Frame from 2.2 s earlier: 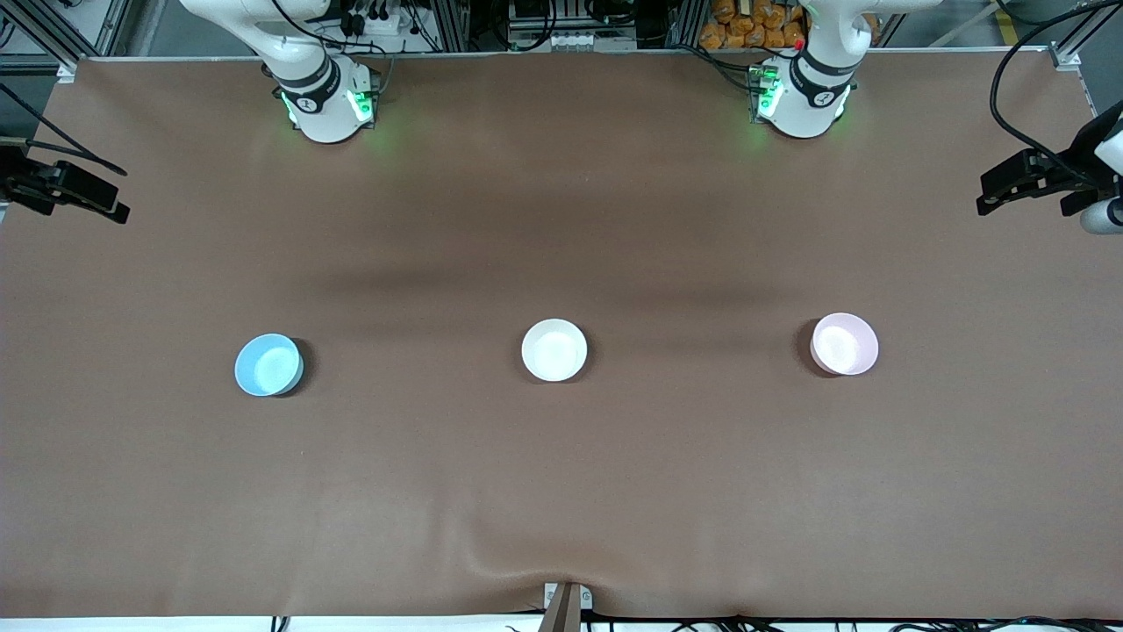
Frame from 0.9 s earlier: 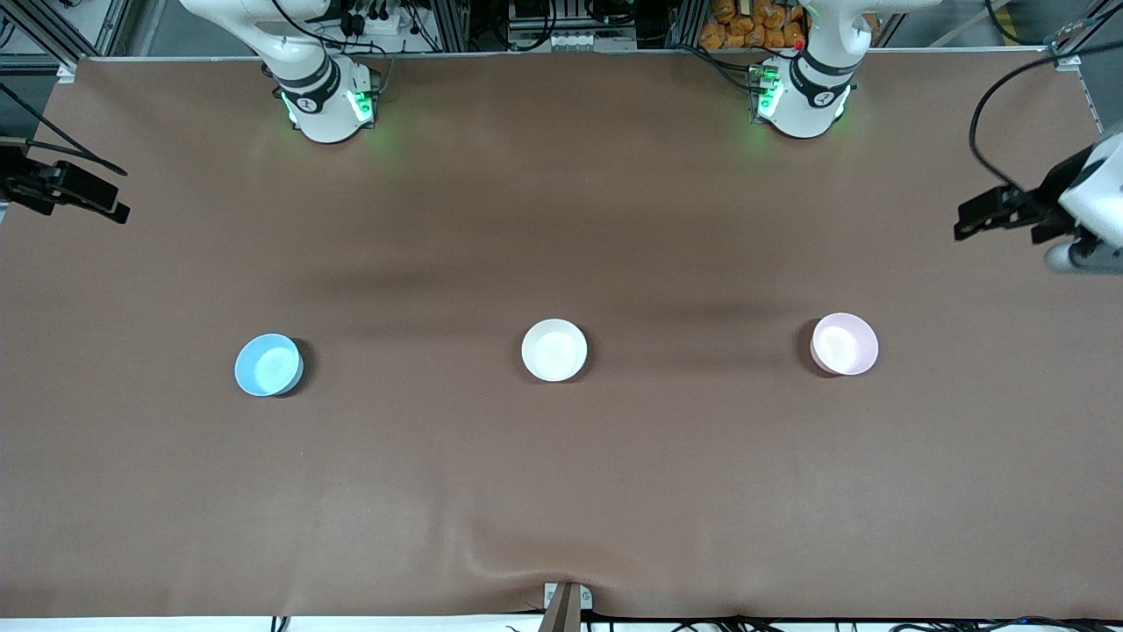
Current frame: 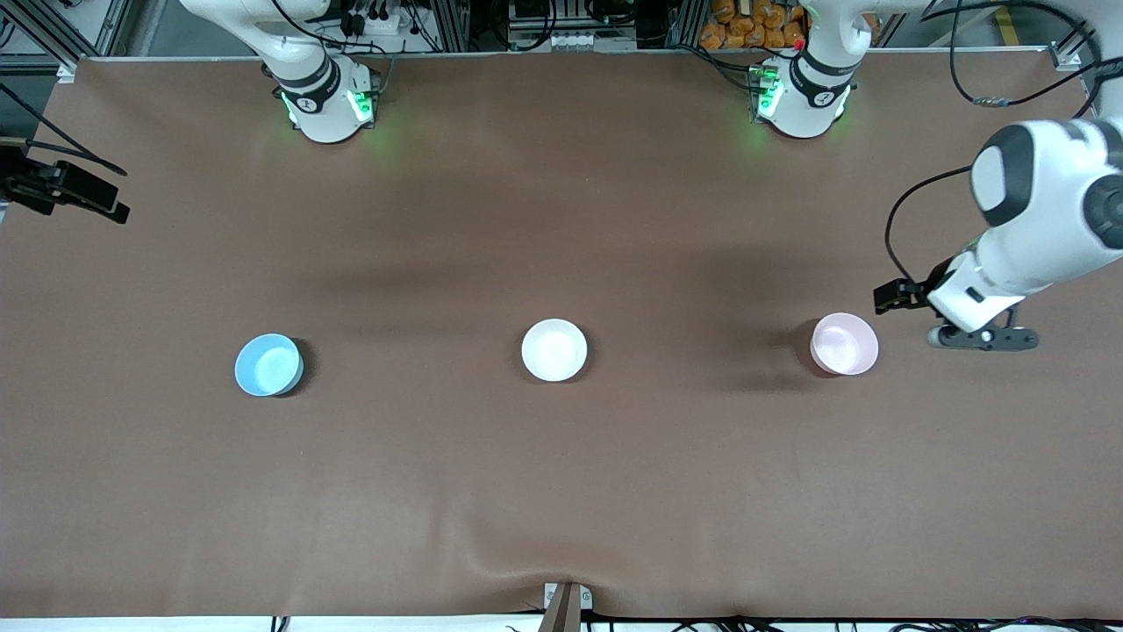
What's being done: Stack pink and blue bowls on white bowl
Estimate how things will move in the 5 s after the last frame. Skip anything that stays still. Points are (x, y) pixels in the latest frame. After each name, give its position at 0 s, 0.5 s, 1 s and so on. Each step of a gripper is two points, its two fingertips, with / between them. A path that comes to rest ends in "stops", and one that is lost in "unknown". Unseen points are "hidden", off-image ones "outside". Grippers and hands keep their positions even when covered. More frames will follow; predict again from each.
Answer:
pink bowl: (844, 344) (844, 344) (844, 344) (841, 345) (828, 349) (814, 353) (752, 352) (659, 342) (583, 332) (555, 342) (553, 345)
robot's left gripper: (880, 310)/(935, 312) (874, 337)/(915, 342) (865, 347)/(899, 351) (866, 350)/(886, 352) (872, 351)/(876, 352) (857, 355)/(859, 355) (784, 359)/(785, 359) (696, 343)/(698, 343) (605, 320)/(606, 320) (585, 341)/(586, 341) (580, 344)/(581, 344)

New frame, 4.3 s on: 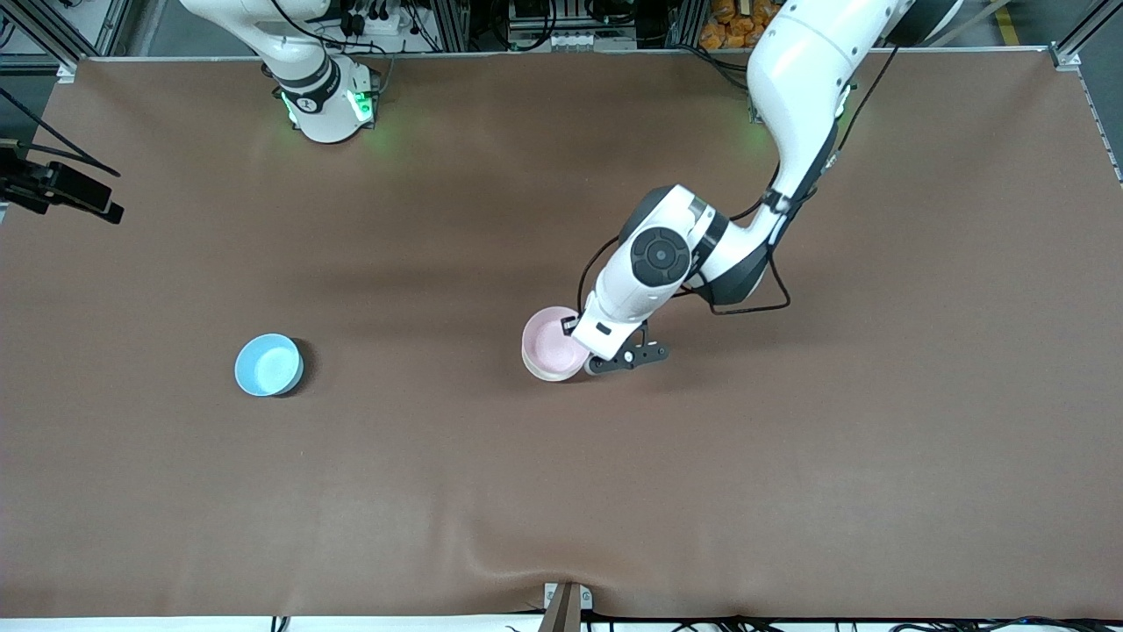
robot's left gripper: (587, 335)/(588, 334) (582, 342)/(584, 342) (579, 342)/(580, 342) (582, 339)/(583, 338) (581, 340)/(582, 340) (581, 342)/(582, 341) (568, 347)/(595, 342) (585, 351)/(634, 341) (667, 357)/(722, 351) (766, 353)/(825, 352) (839, 283)/(908, 286)
robot's right gripper: (50, 207)/(117, 216) (50, 208)/(117, 217) (49, 208)/(117, 217) (49, 208)/(117, 217) (49, 208)/(117, 217) (49, 208)/(116, 217) (48, 208)/(116, 217) (48, 208)/(115, 217) (44, 210)/(114, 219) (78, 253)/(145, 260) (156, 306)/(216, 311)

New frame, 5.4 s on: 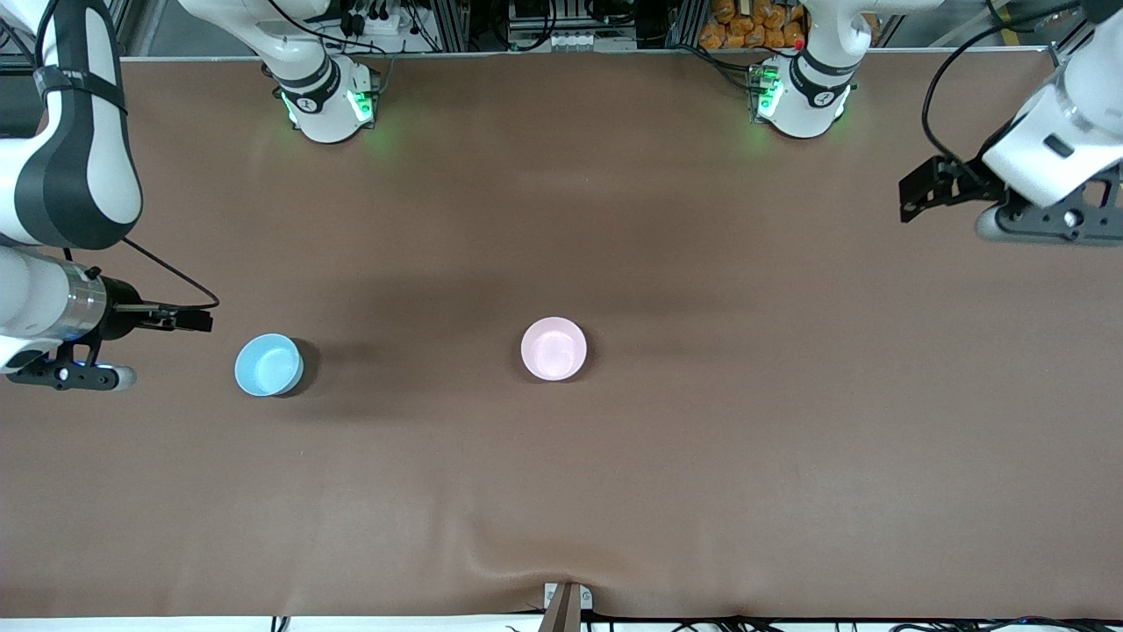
blue bowl: (269, 365) (269, 365) (269, 365) (270, 365) (274, 364) (290, 367) (351, 357) (433, 348) (482, 347) (519, 348) (546, 350)
robot's left gripper: (906, 217)/(983, 221) (945, 213)/(1025, 216) (952, 214)/(1033, 216) (974, 216)/(1053, 216) (975, 216)/(1054, 216) (972, 219)/(1050, 218) stops
robot's right gripper: (147, 319)/(207, 324) (185, 354)/(236, 359) (203, 356)/(249, 361) (234, 354)/(254, 356) (244, 361)/(246, 361) (258, 363)/(259, 363) (332, 350)/(334, 350) (412, 338)/(414, 338) (482, 331)/(484, 331) (524, 328)/(526, 329) (519, 335)/(520, 336)

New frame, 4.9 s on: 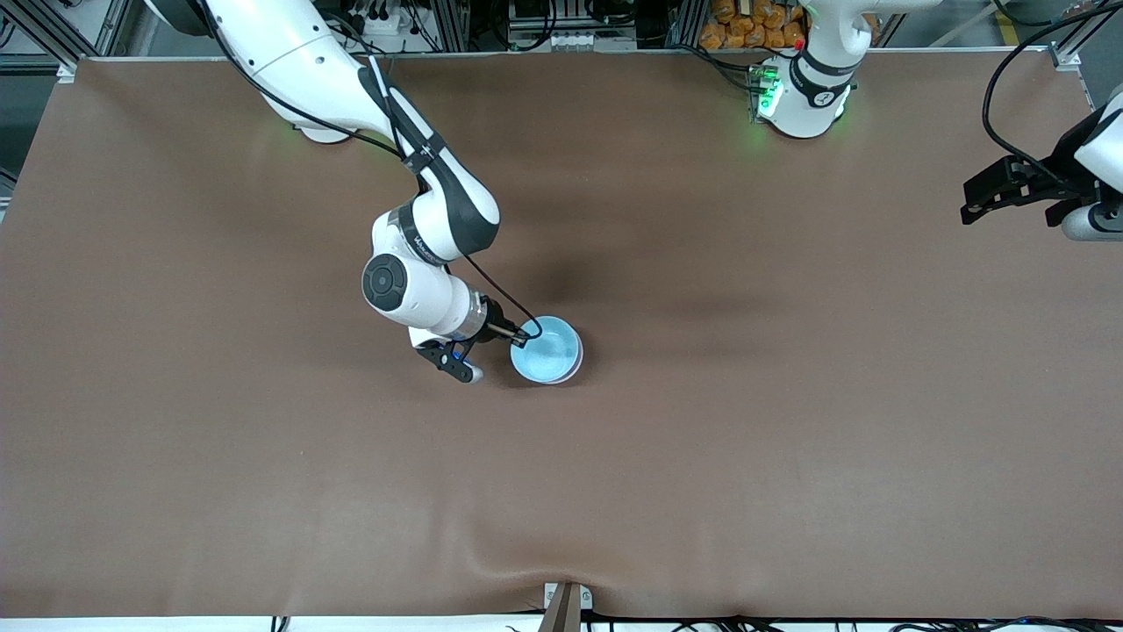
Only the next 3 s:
robot's right gripper: (520, 334)/(521, 335) (507, 334)/(524, 344) (422, 345)/(466, 363) (283, 341)/(332, 351) (148, 280)/(209, 282) (84, 221)/(153, 221) (76, 222)/(147, 221)

